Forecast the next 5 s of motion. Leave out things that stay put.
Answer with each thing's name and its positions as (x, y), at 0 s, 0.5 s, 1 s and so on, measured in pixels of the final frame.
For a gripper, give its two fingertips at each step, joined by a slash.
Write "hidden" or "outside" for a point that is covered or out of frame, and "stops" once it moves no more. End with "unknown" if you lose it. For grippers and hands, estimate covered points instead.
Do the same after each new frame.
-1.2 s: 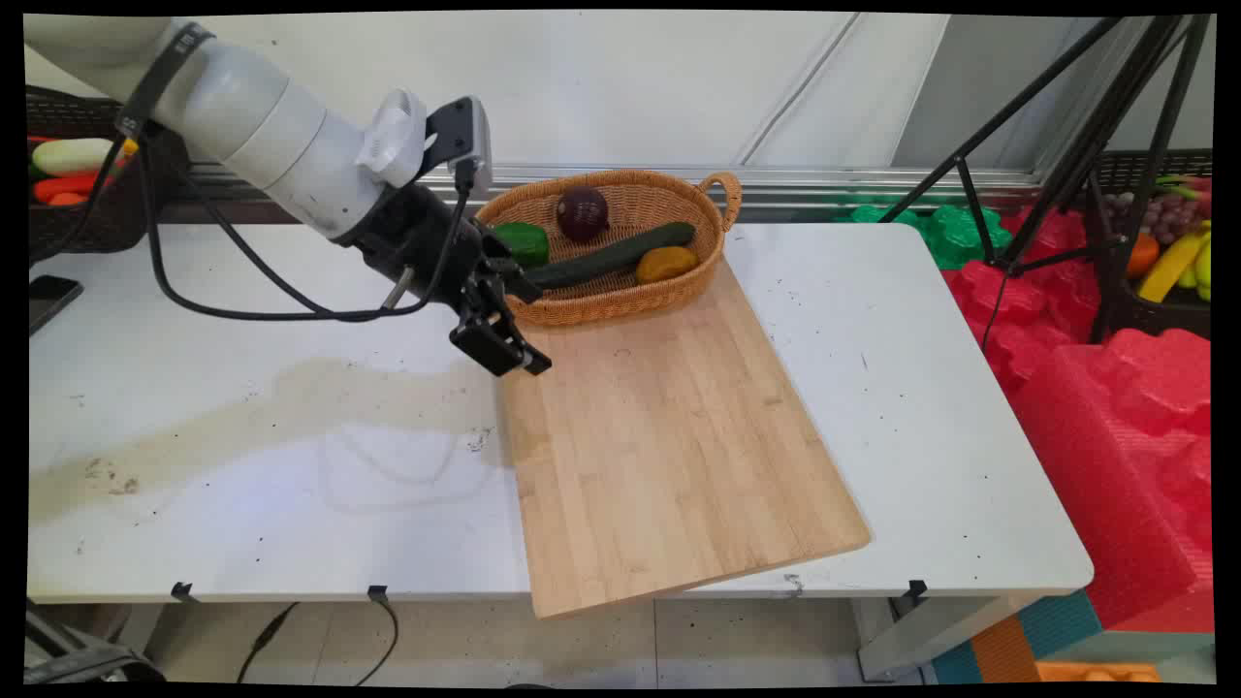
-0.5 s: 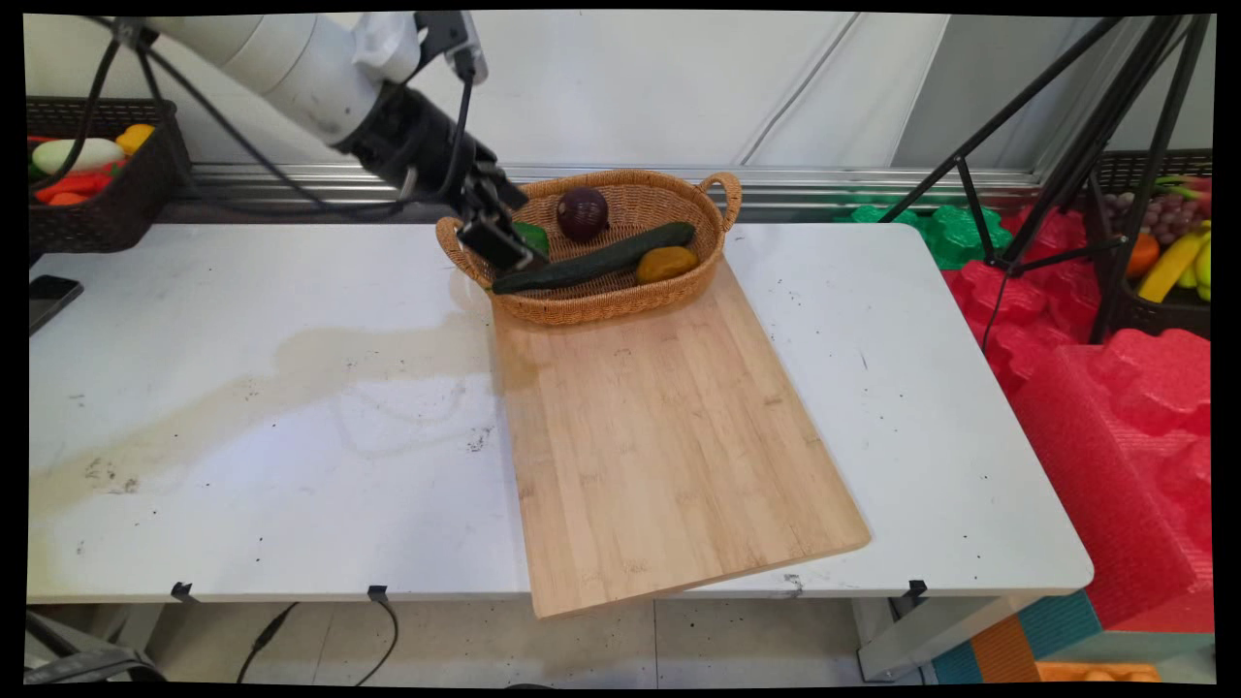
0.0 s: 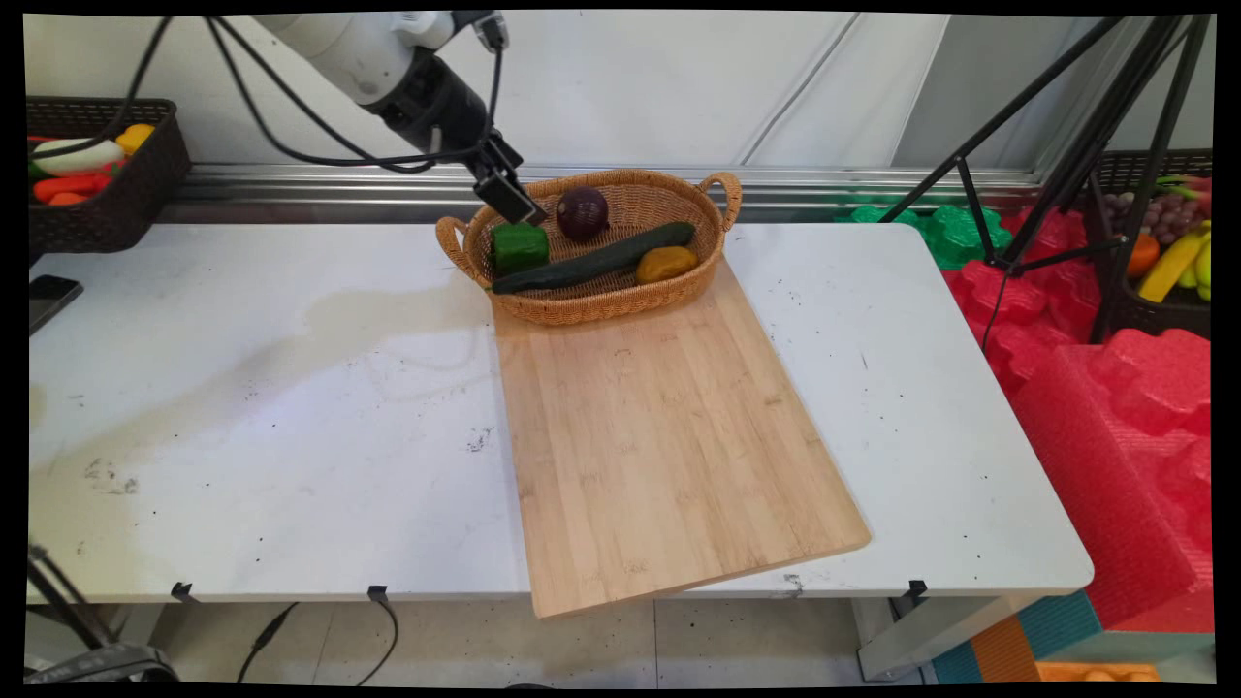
long dark green cucumber: (597, 260) (597, 260) (597, 260) (597, 260) (596, 255) (583, 223) (565, 207) (548, 231) (554, 263) (591, 290) (638, 311)
black robot gripper: (533, 219)/(518, 169) (572, 237)/(557, 198) (602, 257)/(589, 225) (609, 266)/(600, 240) (607, 261)/(600, 243) (596, 226)/(589, 209) (578, 209)/(574, 192) (558, 238)/(560, 219) (566, 272)/(569, 252) (600, 304)/(604, 282) (642, 326)/(644, 303)

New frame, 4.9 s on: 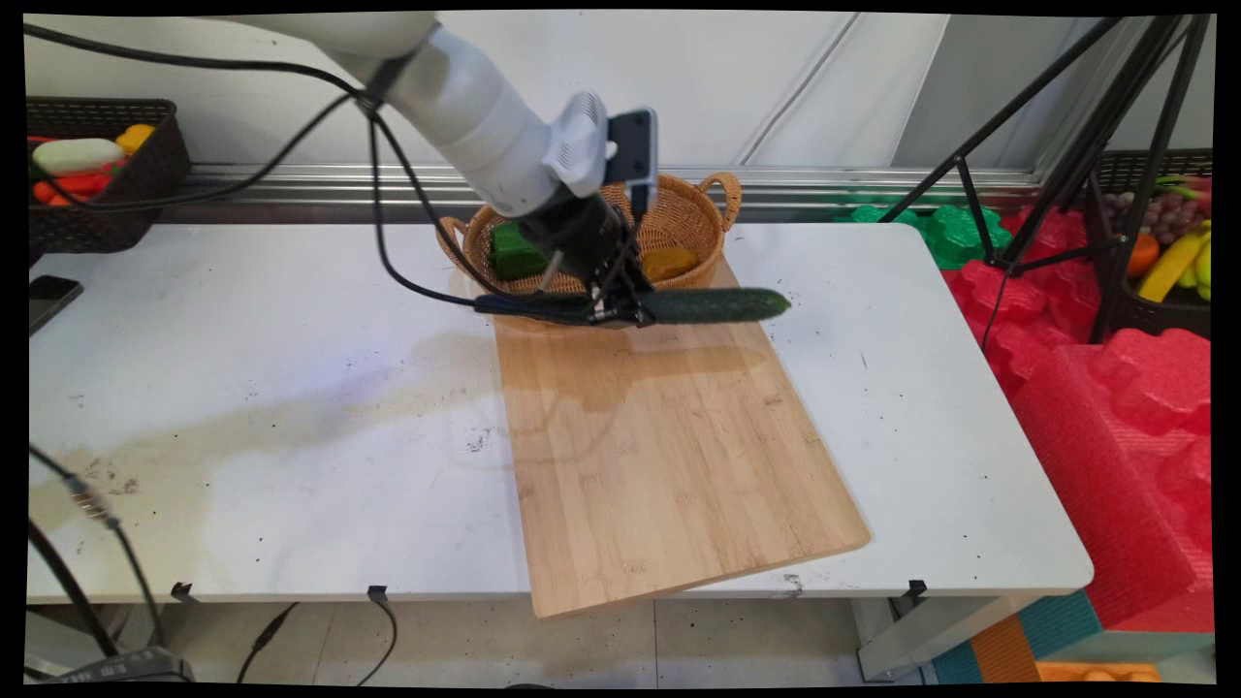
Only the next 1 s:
long dark green cucumber: (634, 306) (666, 339) (683, 363)
black robot gripper: (638, 322)/(640, 299) (668, 353)/(670, 329) (681, 378)/(685, 355)

